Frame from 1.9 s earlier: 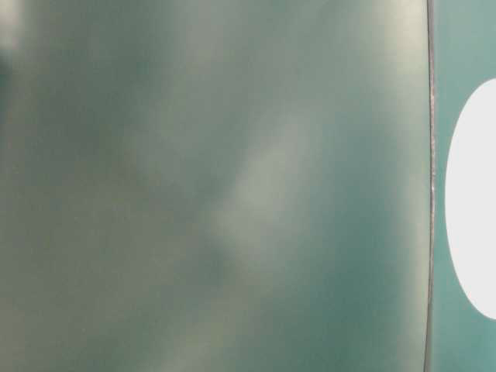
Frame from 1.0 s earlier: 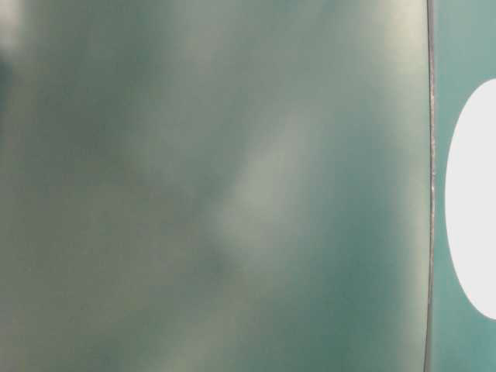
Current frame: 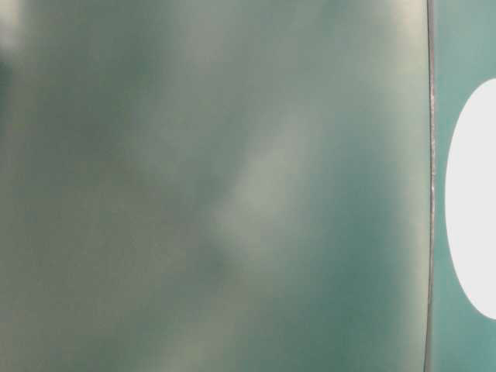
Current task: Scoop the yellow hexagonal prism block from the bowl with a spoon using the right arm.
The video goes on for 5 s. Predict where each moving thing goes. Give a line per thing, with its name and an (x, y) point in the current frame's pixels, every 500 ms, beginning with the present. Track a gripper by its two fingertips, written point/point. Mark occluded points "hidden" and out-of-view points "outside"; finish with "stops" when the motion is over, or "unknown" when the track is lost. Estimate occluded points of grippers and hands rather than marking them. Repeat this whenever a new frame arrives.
red plastic spoon: hidden hidden hidden hidden hidden hidden hidden (415, 22) (322, 57) (229, 93) (178, 128)
robot's right gripper: outside outside outside outside outside outside outside outside outside outside/(156, 1) (133, 26)/(154, 67)

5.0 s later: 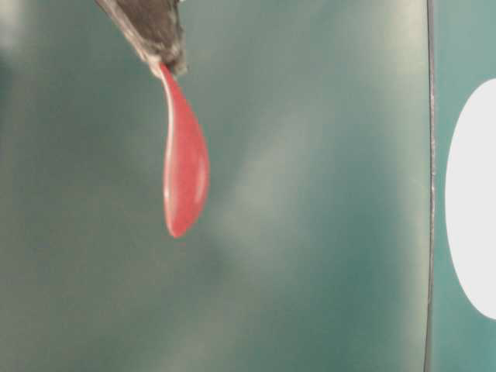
red plastic spoon: (180, 130) (195, 141) (223, 133) (359, 70) hidden hidden hidden hidden hidden hidden hidden
robot's right gripper: (135, 32)/(156, 71) (180, 77)/(190, 92) (202, 82)/(210, 94) (325, 1)/(327, 23) outside outside outside outside outside outside outside

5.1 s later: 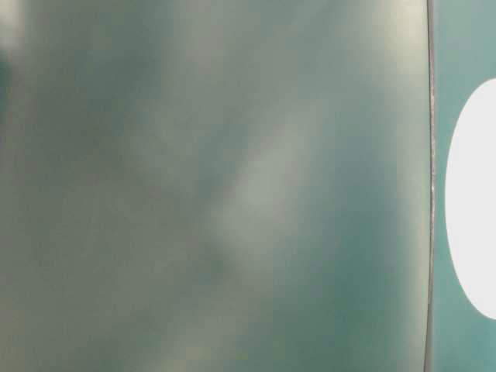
red plastic spoon: hidden hidden hidden hidden hidden (433, 94) (462, 117) (482, 115) (487, 145) (482, 184) (481, 191)
robot's right gripper: outside outside outside outside (344, 8)/(347, 26) (384, 71)/(380, 87) (428, 98)/(422, 112) (462, 108)/(452, 120) (466, 152)/(452, 159) (456, 179)/(441, 183) (449, 191)/(435, 194)

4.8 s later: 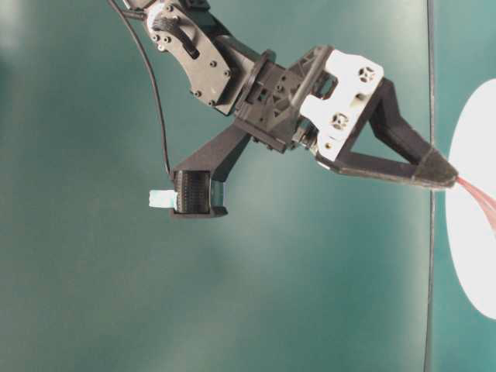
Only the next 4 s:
red plastic spoon: (479, 198) (485, 181) (481, 166) (426, 153) (345, 144) (312, 140) (295, 137) (298, 135) (301, 134)
yellow hexagonal prism block: hidden hidden hidden (432, 208) (340, 193) (307, 187) (290, 183) (293, 182) (296, 181)
robot's right gripper: (450, 187)/(436, 190) (469, 184)/(453, 186) (461, 153)/(444, 156) (414, 109)/(402, 114) (287, 95)/(290, 102) (259, 88)/(265, 96) (261, 87)/(266, 95) (265, 84)/(270, 94) (265, 84)/(271, 93)

